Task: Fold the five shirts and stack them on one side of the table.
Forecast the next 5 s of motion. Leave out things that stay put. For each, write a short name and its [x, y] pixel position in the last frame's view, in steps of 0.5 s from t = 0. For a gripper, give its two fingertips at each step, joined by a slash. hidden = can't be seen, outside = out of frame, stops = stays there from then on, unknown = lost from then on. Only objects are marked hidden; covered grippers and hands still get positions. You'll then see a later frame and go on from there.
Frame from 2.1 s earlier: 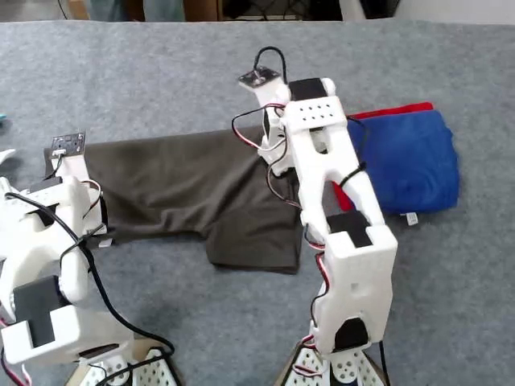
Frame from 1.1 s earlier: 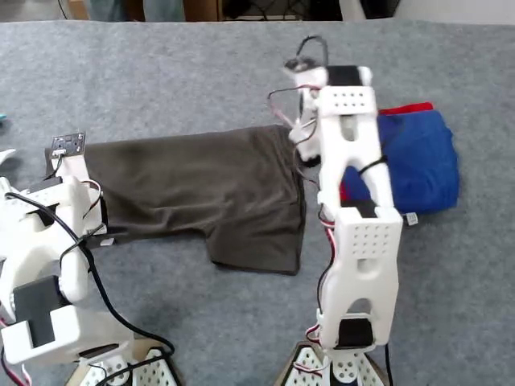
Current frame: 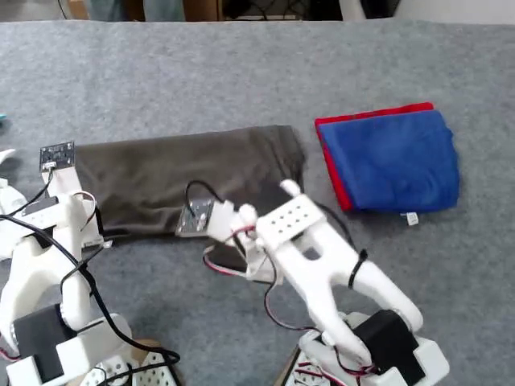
dark olive shirt: [187, 192] [187, 192] [186, 192] [183, 191] [174, 185] [170, 182] stops
left gripper: [98, 233]/[89, 236] [98, 232]/[89, 234] [98, 232]/[89, 234] [98, 232]/[89, 234] [98, 232]/[89, 234] [98, 232]/[89, 235] [99, 233]/[89, 235] [89, 220]/[78, 223] [71, 214]/[57, 218] [61, 211]/[42, 216] [68, 207]/[37, 216]
right gripper: [265, 271]/[274, 245] [259, 277]/[263, 255] [258, 267]/[261, 259] [257, 242]/[260, 234] [245, 188]/[247, 180] [244, 170]/[247, 158] [245, 160]/[249, 145] [263, 169]/[273, 154] [266, 204]/[275, 192] [268, 216]/[277, 205] [268, 217]/[277, 207]

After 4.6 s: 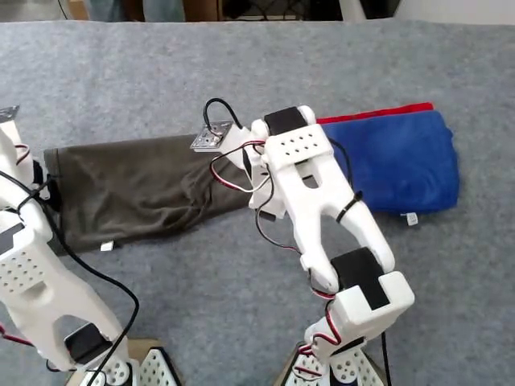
dark olive shirt: [167, 181] [167, 181] [167, 181] [168, 181] [178, 180] [205, 177] [222, 174] [228, 172] [231, 170] [234, 168] [239, 167]
left gripper: [60, 211]/[39, 216] [70, 207]/[36, 216] [67, 208]/[43, 214] [69, 209]/[58, 211] [82, 195]/[75, 197] [138, 181]/[131, 183] [216, 169]/[208, 168] [264, 162]/[257, 160] [282, 159]/[274, 158] [291, 150]/[283, 149] [302, 158]/[290, 157]
right gripper: [268, 217]/[277, 207] [268, 217]/[277, 207] [268, 217]/[277, 207] [268, 217]/[277, 207] [279, 203]/[288, 193] [328, 139]/[340, 130] [413, 110]/[425, 106] [467, 108]/[479, 108] [469, 107]/[481, 107] [452, 107]/[464, 105] [452, 108]/[464, 106]

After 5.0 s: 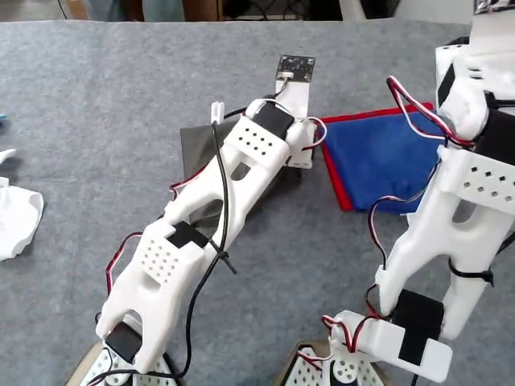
left gripper: [302, 158]/[290, 157] [257, 95]/[231, 103] [132, 126]/[113, 135] [121, 127]/[105, 135] [110, 127]/[97, 135] stops
right gripper: [452, 108]/[464, 106] [426, 109]/[439, 105] [283, 125]/[303, 117] [278, 141]/[293, 135] [272, 157]/[284, 153] [270, 154]/[281, 150] [270, 150]/[281, 145] [279, 154]/[290, 150] [288, 158]/[299, 154] [292, 203]/[302, 200] [299, 219]/[309, 216]

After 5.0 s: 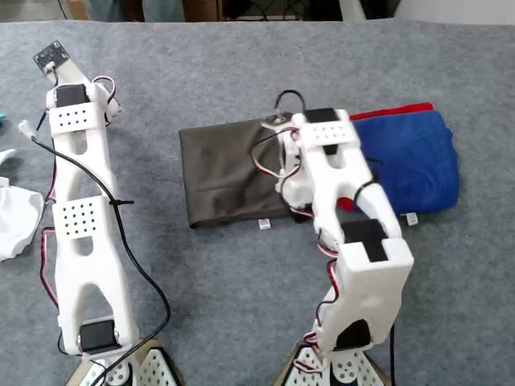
left gripper: [109, 124]/[97, 132] [151, 109]/[138, 114] [188, 116]/[169, 118] [200, 143]/[185, 146] [196, 143]/[187, 144] [167, 146]/[157, 148] [115, 155]/[101, 159] [121, 193]/[109, 196] stops
right gripper: [299, 219]/[309, 216] [327, 211]/[337, 207] [313, 203]/[332, 199] [308, 202]/[330, 199] [309, 210]/[324, 206] [316, 210]/[329, 208] [330, 207]/[343, 207] [295, 205]/[319, 209] [267, 188]/[303, 198] [260, 189]/[295, 197] [266, 190]/[281, 193]

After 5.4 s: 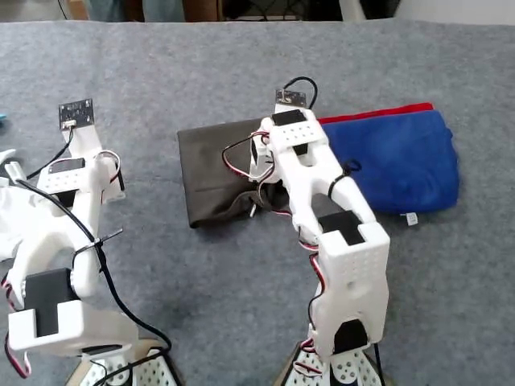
dark olive shirt: [243, 167] [245, 166] [247, 165] [248, 164] [261, 153] [281, 135] [348, 93] [383, 111] [393, 133] [395, 143] [395, 145]
left gripper: [121, 192]/[111, 195] [164, 136]/[138, 152] [196, 136]/[166, 150] [203, 139]/[185, 147] [209, 129]/[201, 132] [227, 109]/[219, 112] [283, 70]/[276, 73] [321, 81]/[314, 83] [337, 104]/[330, 105] [341, 117]/[329, 120] [330, 116]/[318, 120]
right gripper: [268, 186]/[276, 187] [272, 184]/[281, 186] [274, 183]/[283, 185] [275, 183]/[283, 184] [289, 171]/[297, 172] [312, 151]/[320, 153] [381, 131]/[389, 133] [418, 148]/[426, 149] [424, 162]/[432, 163] [417, 171]/[433, 173] [425, 161]/[444, 165]

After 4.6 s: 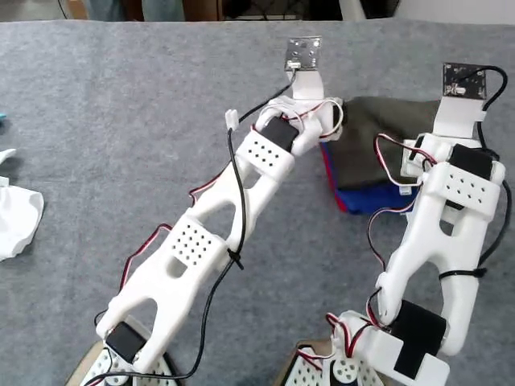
turquoise shirt: [2, 117] [2, 117] [2, 117] [2, 117] [2, 117] [2, 117] [2, 117] [2, 117] [2, 126] [2, 137] [2, 148]
left gripper: [341, 119]/[328, 123] [327, 115]/[316, 119] [328, 142]/[318, 145] [334, 160]/[324, 162] [343, 125]/[333, 128] [339, 150]/[330, 153] [209, 178]/[200, 182] [48, 203]/[39, 207] outside outside outside
right gripper: [416, 172]/[433, 175] [427, 159]/[446, 162] [426, 156]/[443, 159] [427, 152]/[442, 155] [445, 134]/[459, 136] [432, 160]/[447, 161] [441, 156]/[455, 157] [458, 141]/[472, 144] [430, 142]/[444, 143] [392, 146]/[405, 144] [353, 150]/[367, 146]

